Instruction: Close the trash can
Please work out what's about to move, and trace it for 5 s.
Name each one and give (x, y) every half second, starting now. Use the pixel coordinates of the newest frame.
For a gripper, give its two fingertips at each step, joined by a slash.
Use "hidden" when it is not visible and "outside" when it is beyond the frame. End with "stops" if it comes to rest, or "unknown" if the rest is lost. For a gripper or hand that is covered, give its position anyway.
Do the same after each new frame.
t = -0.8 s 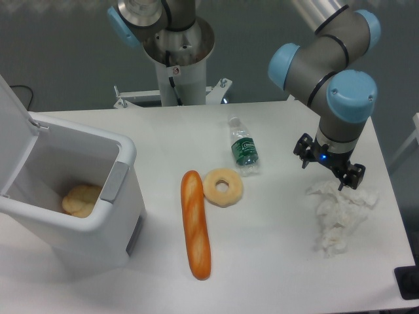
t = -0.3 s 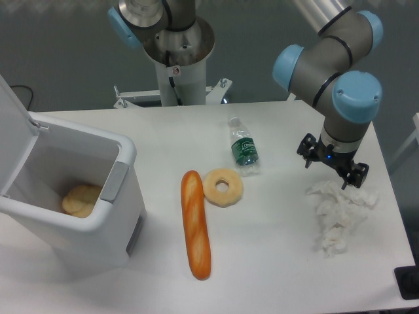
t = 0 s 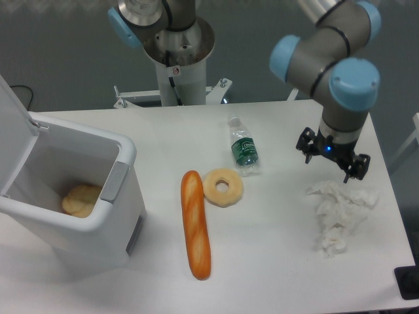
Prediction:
white trash can lid: (5, 136) (5, 136) (5, 136) (5, 136) (5, 136) (5, 136) (5, 136) (5, 136) (5, 136) (8, 135) (14, 135)
gripper: (343, 181)/(309, 162) (303, 167)/(266, 153) (237, 156)/(196, 145) (167, 128)/(125, 116) (109, 120)/(67, 103) (66, 104)/(23, 83) (43, 98)/(0, 75) (27, 99)/outside (24, 101)/outside (40, 103)/outside (61, 112)/(10, 92)

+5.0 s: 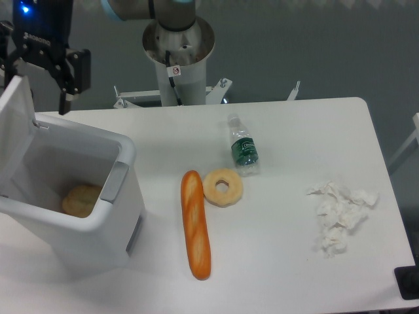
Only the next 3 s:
white trash can lid: (14, 135) (24, 145) (37, 154) (49, 163) (53, 167) stops
gripper: (61, 112)/(10, 92) (87, 128)/(36, 111) (107, 144)/(56, 128) (122, 165)/(74, 150) (139, 182)/(92, 169) (145, 190)/(98, 177) (171, 184)/(119, 176)

